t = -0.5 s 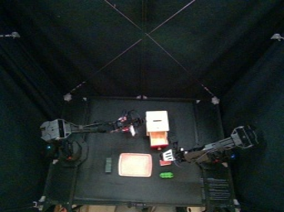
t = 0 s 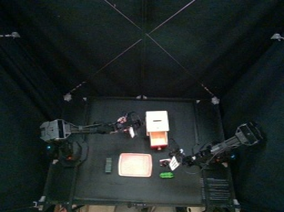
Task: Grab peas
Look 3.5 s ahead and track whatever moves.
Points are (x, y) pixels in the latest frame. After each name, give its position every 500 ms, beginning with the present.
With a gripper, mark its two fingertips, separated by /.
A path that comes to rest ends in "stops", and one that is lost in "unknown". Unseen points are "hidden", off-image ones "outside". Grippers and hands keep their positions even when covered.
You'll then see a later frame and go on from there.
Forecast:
robot's right gripper: (161, 162)/(167, 156) (166, 172)/(170, 163) (168, 175)/(170, 164) (169, 180)/(170, 170) (168, 181)/(169, 170) (166, 182)/(167, 171) stops

